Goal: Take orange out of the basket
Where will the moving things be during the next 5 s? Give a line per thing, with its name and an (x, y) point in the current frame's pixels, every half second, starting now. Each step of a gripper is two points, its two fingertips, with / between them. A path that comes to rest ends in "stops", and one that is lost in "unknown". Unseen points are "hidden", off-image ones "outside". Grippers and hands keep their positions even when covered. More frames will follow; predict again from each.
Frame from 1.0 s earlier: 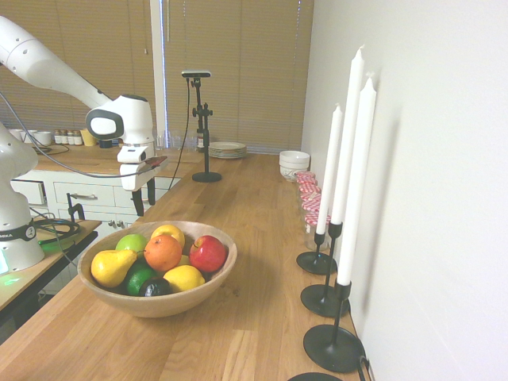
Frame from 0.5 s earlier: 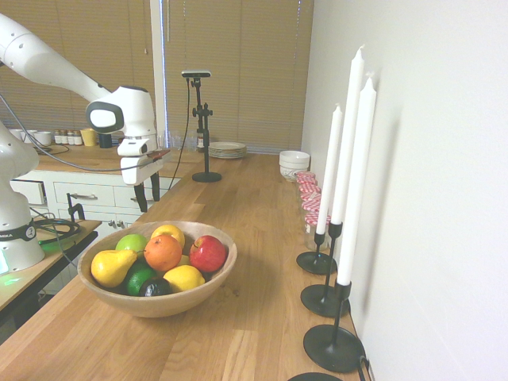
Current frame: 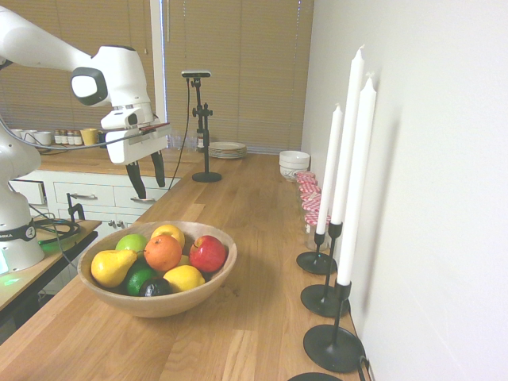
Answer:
orange: (163, 252) (163, 252) (163, 252) (163, 252) (163, 252) (161, 247) (159, 243) (161, 243) (163, 251) stops
robot gripper: (143, 198)/(162, 187) (146, 214)/(171, 198) (160, 249)/(187, 228) (160, 261)/(188, 240) (163, 260)/(187, 241) (170, 256)/(183, 245) (175, 250)/(180, 246) (175, 246)/(180, 243) (172, 229)/(180, 223) (150, 225)/(169, 212) (127, 246)/(157, 226)

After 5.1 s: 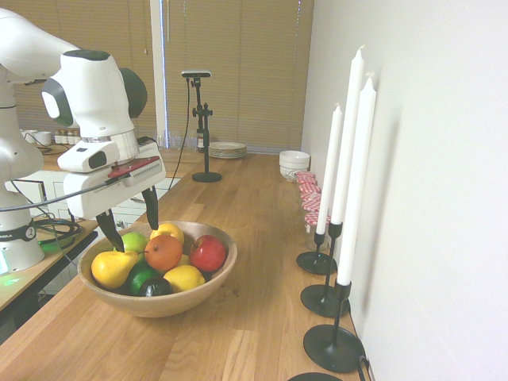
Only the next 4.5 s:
orange: (164, 252) (165, 253) (164, 255) (163, 255) (169, 234) (190, 175) (196, 188) (199, 212) (201, 216) (203, 221)
robot gripper: (122, 252)/(155, 229) (136, 260)/(165, 237) (145, 268)/(173, 245) (150, 269)/(174, 248) (157, 248)/(179, 227) (183, 186)/(195, 168) (192, 197)/(200, 182) (194, 221)/(203, 206) (194, 223)/(204, 208) (195, 226)/(204, 210)

